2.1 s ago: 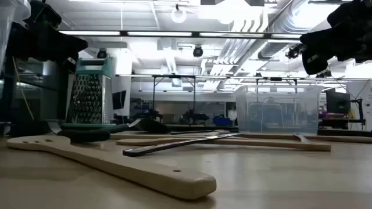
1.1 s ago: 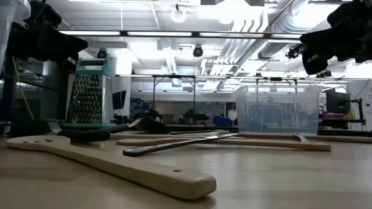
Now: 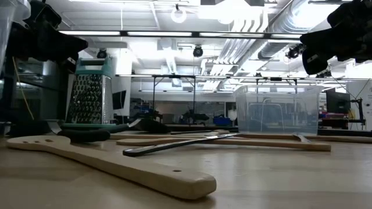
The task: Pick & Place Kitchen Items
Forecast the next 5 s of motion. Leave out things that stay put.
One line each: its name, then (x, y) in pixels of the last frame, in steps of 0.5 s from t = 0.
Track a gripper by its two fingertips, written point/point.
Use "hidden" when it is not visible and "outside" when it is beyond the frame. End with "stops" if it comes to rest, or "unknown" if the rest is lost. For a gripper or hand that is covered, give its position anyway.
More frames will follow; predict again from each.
robot's right gripper: (301, 41)/(301, 41) (301, 41)/(301, 41) (301, 41)/(301, 42) (300, 56)/(300, 57) (301, 71)/(305, 78) (294, 87)/(312, 98) (287, 100)/(309, 106) (294, 124)/(319, 126) (291, 137)/(315, 139) (294, 139)/(309, 140) (296, 139)/(304, 140)

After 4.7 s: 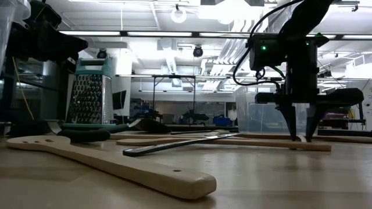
silver table knife: (303, 140) (304, 140) (307, 140) (301, 133) (271, 85) (260, 50) (260, 44) (266, 62) (271, 77) (276, 87) (281, 88)
robot's right gripper: (295, 139)/(306, 140) (298, 139)/(303, 140) (300, 140)/(303, 140) (294, 130)/(296, 131) (261, 82)/(263, 84) (249, 43)/(250, 44) (260, 42)/(261, 43) (263, 65)/(264, 65) (272, 82)/(272, 81) (274, 87)/(275, 86) (279, 88)/(279, 87)

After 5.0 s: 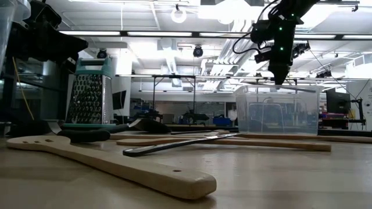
silver table knife: (281, 88) (282, 102) (282, 105) (282, 108) stops
robot's right gripper: (279, 88)/(279, 87) (281, 93)/(281, 92) (279, 93)/(280, 92) (269, 76)/(271, 76) (254, 51)/(255, 54) (240, 50)/(240, 56) (206, 73)/(208, 78) (201, 111)/(207, 113) (205, 122)/(208, 123) (207, 128)/(207, 128) (209, 133)/(209, 132)

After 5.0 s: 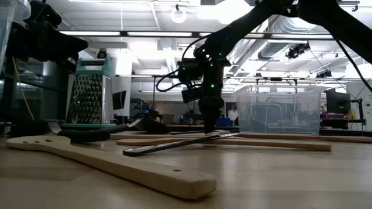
silver table knife: (199, 132) (200, 132) (201, 131) (199, 104) (201, 71) (222, 52) (251, 57) (271, 68) (277, 83) (278, 93) (279, 104)
robot's right gripper: (209, 133)/(209, 132) (208, 133)/(208, 133) (207, 132)/(207, 132) (201, 109)/(202, 110) (198, 66)/(199, 67) (218, 52)/(219, 52) (248, 59)/(248, 59) (268, 69)/(268, 69) (270, 84)/(270, 84) (273, 92)/(273, 92) (274, 93)/(274, 93)

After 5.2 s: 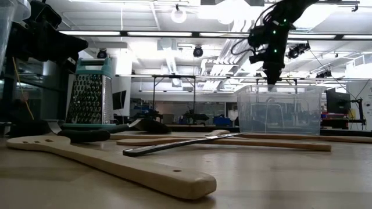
robot's left gripper: (85, 48)/(85, 48) (85, 48)/(85, 48) (85, 48)/(85, 48) (85, 48)/(85, 48) (85, 48)/(85, 48) (90, 50)/(90, 50) (96, 52)/(96, 52) (93, 56)/(93, 55) (120, 66)/(121, 56) (145, 77)/(152, 65) (167, 92)/(180, 83)
robot's right gripper: (270, 89)/(271, 88) (255, 65)/(257, 64) (248, 48)/(250, 49) (269, 26)/(268, 30) (297, 22)/(291, 28) (300, 17)/(295, 25) (299, 17)/(295, 27) (298, 16)/(296, 27) (301, 20)/(295, 29) (317, 5)/(304, 15) (320, 3)/(306, 13)

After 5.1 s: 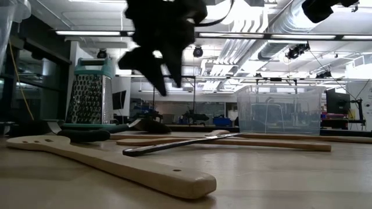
robot's left gripper: (168, 96)/(182, 88) (160, 105)/(176, 99) (172, 116)/(187, 109) (173, 134)/(186, 131) (182, 131)/(194, 130) (190, 131)/(201, 131) (187, 132)/(198, 132) (185, 142)/(197, 144) (176, 155)/(185, 159) (173, 167)/(175, 169) (174, 162)/(176, 163)
robot's right gripper: (318, 5)/(305, 14) (318, 12)/(305, 21) stops

